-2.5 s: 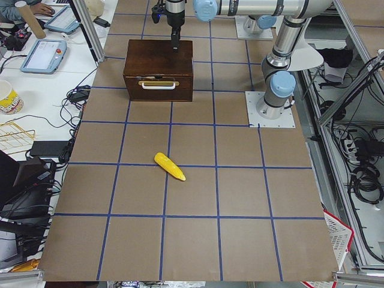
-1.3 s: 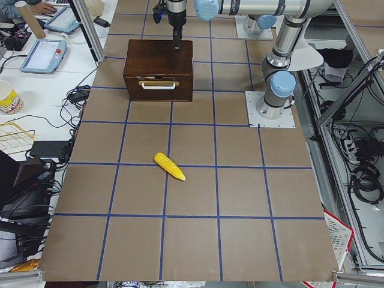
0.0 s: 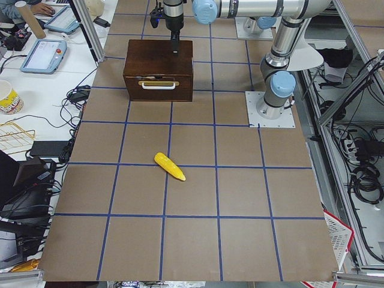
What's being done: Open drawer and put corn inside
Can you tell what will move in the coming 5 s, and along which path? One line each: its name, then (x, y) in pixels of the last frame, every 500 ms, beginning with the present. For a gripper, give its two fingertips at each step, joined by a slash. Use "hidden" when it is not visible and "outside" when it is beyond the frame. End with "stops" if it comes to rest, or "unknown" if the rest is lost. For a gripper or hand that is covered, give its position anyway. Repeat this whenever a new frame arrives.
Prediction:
robot's left gripper: (175, 59)/(176, 47) (167, 74)/(169, 60) (158, 91)/(161, 76) (151, 97)/(154, 81) (154, 101)/(155, 85) (156, 101)/(157, 85) (158, 103)/(159, 87) (158, 104)/(159, 88) (157, 105)/(158, 89) (157, 108)/(158, 92) (157, 113)/(157, 97)

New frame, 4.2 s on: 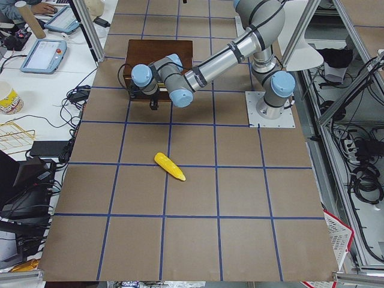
wooden drawer with white handle: (158, 79) (158, 81) (158, 84) (158, 87) (158, 90) (158, 92) stops
robot's left gripper: (157, 106)/(158, 90) (157, 111)/(158, 95) (156, 114)/(156, 98) (156, 117)/(156, 101) (156, 121)/(155, 105) (156, 123)/(155, 107) (155, 124)/(154, 108) (149, 127)/(150, 110) (150, 144)/(158, 128) (156, 157)/(168, 143) (161, 164)/(174, 152)

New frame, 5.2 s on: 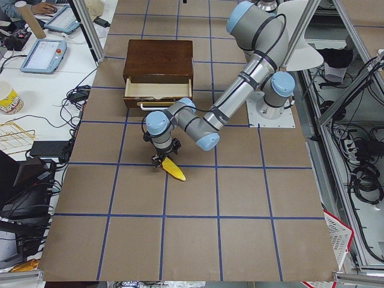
yellow corn cob: (170, 166) (170, 166) (170, 166) (163, 161) (155, 135) (153, 112) (154, 98) (155, 87) (156, 89) (156, 91) (156, 93)
robot's left gripper: (162, 166)/(176, 154) (163, 169)/(176, 157) (166, 168)/(172, 162) (159, 164)/(164, 158) (151, 136)/(154, 131) (150, 103)/(152, 98) (152, 88)/(153, 83) (154, 93)/(155, 88) (153, 94)/(153, 89) (153, 93)/(154, 82) (152, 89)/(154, 73)

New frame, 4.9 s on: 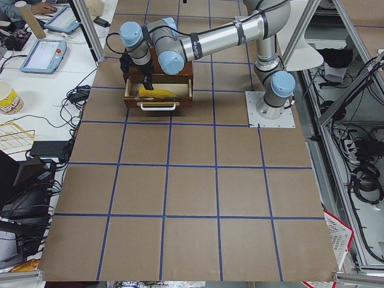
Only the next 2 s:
robot's left gripper: (152, 89)/(153, 74) (154, 75)/(156, 61) (162, 55)/(163, 43) (172, 51)/(173, 40) (176, 51)/(178, 40)

